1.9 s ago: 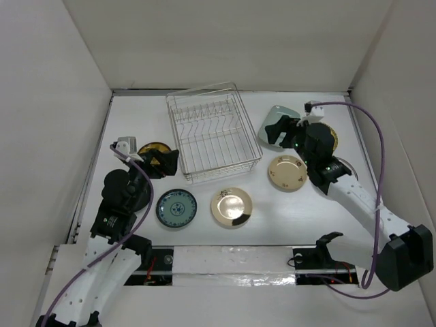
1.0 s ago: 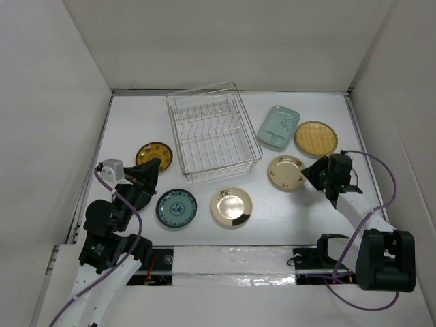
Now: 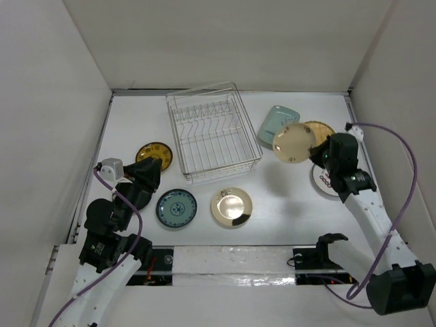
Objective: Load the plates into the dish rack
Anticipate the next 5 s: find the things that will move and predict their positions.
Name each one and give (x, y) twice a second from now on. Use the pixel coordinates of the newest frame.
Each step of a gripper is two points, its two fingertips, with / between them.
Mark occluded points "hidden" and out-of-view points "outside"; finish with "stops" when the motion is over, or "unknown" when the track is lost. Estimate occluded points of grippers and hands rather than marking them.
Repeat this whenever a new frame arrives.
small beige floral plate: (294, 142) (249, 105) hidden (232, 111) stops
woven bamboo plate: (316, 138) (316, 138) (316, 138) (316, 138) (316, 138) (316, 138) (315, 138) (322, 138) (297, 99) (244, 83) (229, 102)
robot's right gripper: (311, 150)/(311, 150) (262, 90)/(262, 90) (254, 97)/(254, 97) (236, 106)/(245, 104) (316, 106)/(316, 106) (335, 139)/(341, 148) (328, 138)/(333, 146) (337, 143)/(337, 143) (324, 100)/(324, 100) (253, 71)/(253, 71) (236, 89)/(236, 89)

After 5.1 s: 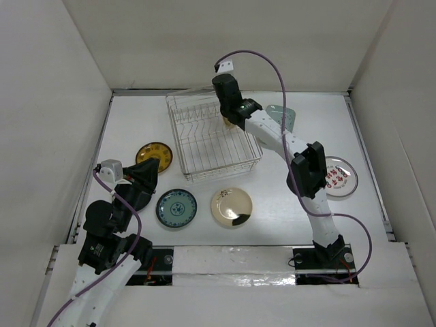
white plate with red characters: (334, 176) (334, 176) (334, 176) (332, 174) (319, 150) (294, 100) (230, 75) (222, 104) (219, 110) stops
robot's right gripper: (232, 93)/(232, 93) (229, 103)/(244, 101) (347, 161)/(354, 175) (343, 180)/(348, 196) (342, 180)/(342, 180) (329, 119)/(329, 119) (243, 73)/(243, 73) (237, 94)/(237, 94) (218, 113)/(232, 111) (204, 176)/(204, 176) (193, 207)/(199, 204)

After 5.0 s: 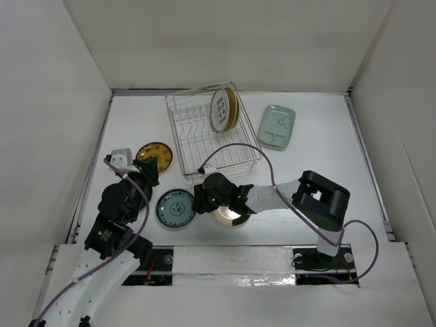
teal plate with blue pattern: (176, 208) (181, 210) (196, 125) (208, 91) hidden hidden (211, 115) stops
pale green rectangular plate: (277, 126) (277, 126) (277, 126) (277, 126) (277, 126) (277, 126) (277, 126) (278, 126) (286, 125) (240, 73) (209, 97)
robot's right gripper: (193, 207)/(199, 204) (196, 205)/(196, 205) (224, 91)/(224, 91) (227, 98)/(227, 98) (221, 106)/(221, 106) (234, 109)/(234, 109) (287, 134)/(297, 140) (282, 138)/(286, 141) (290, 144)/(290, 144) (265, 74)/(265, 74) (221, 102)/(221, 102)

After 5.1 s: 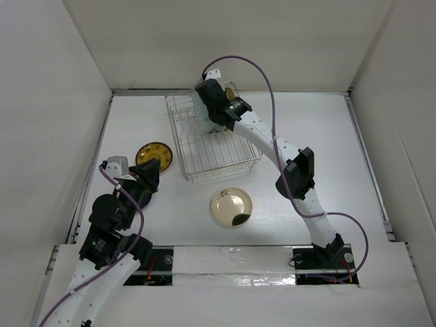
pale green rectangular plate: (206, 109) (205, 113) (204, 118) stops
cream plate with dark patch: (232, 207) (232, 207) (232, 207) (232, 207) (231, 207) (222, 211) (211, 171) (191, 97) (195, 102) (196, 116) (199, 131)
robot's right gripper: (221, 106)/(221, 106) (224, 109)/(224, 109) (216, 114)/(216, 114) (202, 116)/(212, 112) (229, 156)/(236, 154) (241, 204)/(242, 204) (240, 169)/(240, 169) (209, 91)/(209, 91) (203, 95)/(203, 95) (200, 106)/(200, 106) (197, 111)/(199, 110)

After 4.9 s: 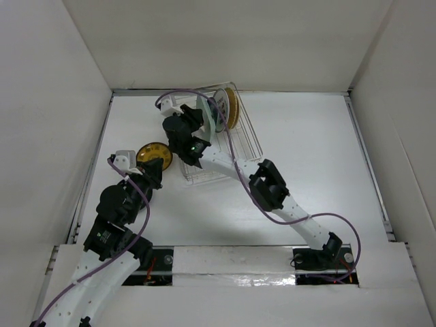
cream plate with dark patch: (198, 126) (205, 150) (207, 151) (208, 151) (210, 151) hidden hidden hidden hidden hidden (198, 119)
robot's left gripper: (159, 157)/(162, 158) (159, 157)/(162, 158) (160, 158)/(162, 158) (159, 158)/(161, 158) (159, 158)/(162, 158) (159, 158)/(162, 158) (159, 158)/(162, 158) (159, 158)/(162, 158) (159, 157)/(161, 158) (156, 157)/(158, 157) (129, 158)/(130, 157)
robot's right gripper: (195, 112)/(201, 109) (195, 109)/(195, 109) (209, 137)/(222, 132) (214, 147)/(217, 146) (217, 141)/(217, 141) (206, 102)/(206, 102) (201, 104)/(202, 104) (204, 99)/(205, 99) (204, 102)/(204, 102) (193, 114)/(205, 111) (152, 149)/(152, 149)

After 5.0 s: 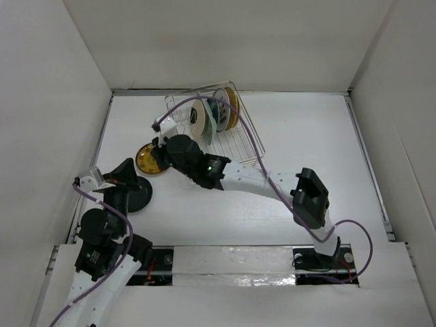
black plate: (134, 194) (133, 194) (130, 195) (132, 180) (164, 122) (189, 105) (191, 115) hidden (191, 120) stops
robot's left gripper: (129, 158)/(130, 157) (117, 161)/(123, 159) (118, 161)/(124, 159) (119, 162)/(127, 160) (122, 162)/(130, 160) (125, 162)/(134, 161) (126, 162)/(135, 161) (138, 156)/(140, 156) (154, 158)/(166, 150) (137, 171)/(139, 166) (142, 171)/(144, 166)
robot's right gripper: (152, 149)/(152, 149) (150, 189)/(160, 184) (146, 193)/(150, 191) (151, 188)/(151, 188) (179, 105)/(179, 105) (206, 103)/(206, 103) (200, 109)/(200, 109) (201, 115)/(201, 115) (198, 141)/(200, 140) (200, 138)/(207, 132) (203, 138)/(209, 132)

